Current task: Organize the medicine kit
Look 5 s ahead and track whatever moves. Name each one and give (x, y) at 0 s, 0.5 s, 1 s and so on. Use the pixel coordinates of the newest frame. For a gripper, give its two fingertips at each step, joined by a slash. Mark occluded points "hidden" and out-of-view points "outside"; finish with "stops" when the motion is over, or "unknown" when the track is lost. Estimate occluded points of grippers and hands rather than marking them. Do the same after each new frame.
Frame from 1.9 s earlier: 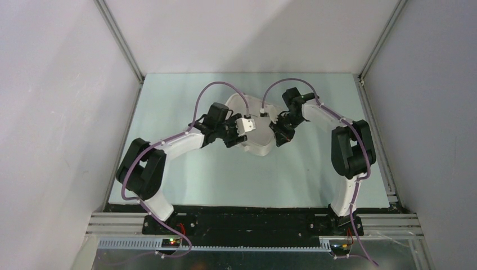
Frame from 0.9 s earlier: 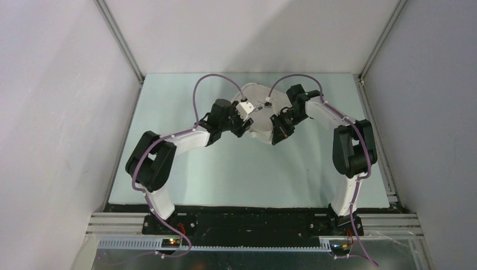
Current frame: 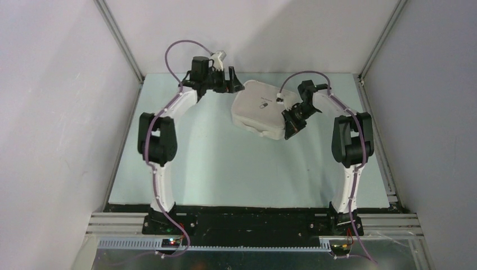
white zippered medicine case: (264, 110) (259, 99) (251, 95) (247, 94) (247, 94) (247, 94) (246, 94) (246, 95) (242, 109) (241, 113) (242, 113)
robot's left gripper: (231, 87)/(244, 88) (233, 115)/(242, 111) (236, 116)/(247, 123) (213, 69)/(228, 67) (219, 88)/(228, 86) (227, 111)/(239, 110) (208, 76)/(219, 73) (219, 86)/(219, 86) (214, 119)/(214, 119) (209, 106)/(221, 118) (239, 127)/(236, 143)
robot's right gripper: (286, 138)/(286, 138) (289, 118)/(289, 118) (279, 107)/(279, 107) stops

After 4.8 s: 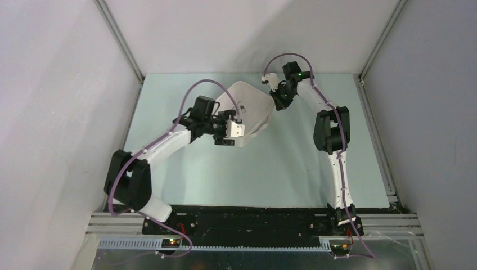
robot's left gripper: (235, 121)/(234, 139) (242, 132)/(241, 139) (247, 130)/(247, 134) (248, 120)/(251, 129) (222, 106)/(232, 121) (208, 85)/(222, 83) (213, 113)/(218, 110) (220, 117)/(233, 124) (252, 114)/(259, 132) (253, 120)/(261, 135) (247, 113)/(258, 123)
robot's right gripper: (278, 110)/(278, 110) (278, 111)/(278, 111) (272, 125)/(272, 125) (260, 132)/(260, 132) (262, 129)/(262, 129) (262, 129)/(262, 129) (267, 125)/(267, 125) (274, 120)/(274, 120) (279, 120)/(279, 120) (284, 128)/(284, 128) (273, 142)/(274, 141)

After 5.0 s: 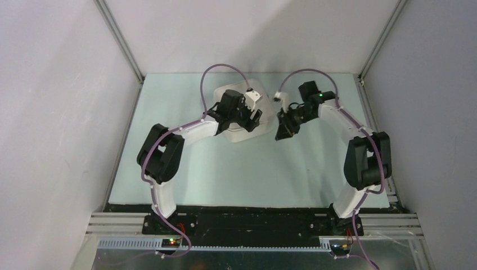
white zippered medicine case: (244, 110) (245, 110) (243, 110) (243, 110) (246, 111) (247, 112) (247, 110) (251, 107) stops
robot's left gripper: (247, 113)/(258, 123) (242, 116)/(250, 129) (240, 118)/(247, 133) (240, 119)/(247, 133) (240, 118)/(248, 131) (243, 119)/(252, 131) (240, 109)/(252, 123) (223, 101)/(238, 103) (239, 115)/(252, 114) (228, 71)/(243, 73) (230, 92)/(239, 91)
robot's right gripper: (276, 139)/(278, 136) (282, 116)/(283, 101) (273, 121)/(272, 111) (274, 117)/(274, 117) (277, 126)/(277, 126) (265, 138)/(265, 138) (262, 136)/(262, 136) (273, 132)/(273, 132) (288, 115)/(288, 115) stops

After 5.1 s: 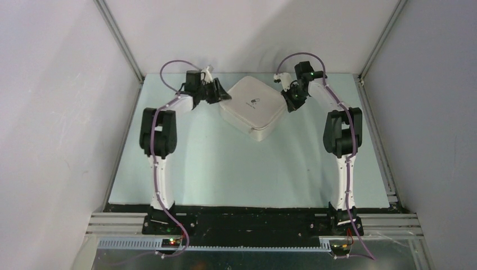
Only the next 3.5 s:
white zippered medicine case: (253, 107) (242, 121) (240, 122) (241, 121) (243, 117) (241, 116) stops
robot's left gripper: (227, 99)/(232, 97) (206, 111)/(218, 116) (234, 124)/(237, 143) (240, 128)/(243, 141) (244, 124)/(249, 134) (243, 120)/(251, 128) (220, 94)/(236, 107) (174, 57)/(199, 59)
robot's right gripper: (289, 111)/(289, 111) (272, 110)/(272, 110) (272, 111)/(272, 111) (273, 113)/(273, 113) (273, 137)/(273, 137) (260, 141)/(260, 141) (282, 99)/(294, 95) (313, 56)/(336, 57)

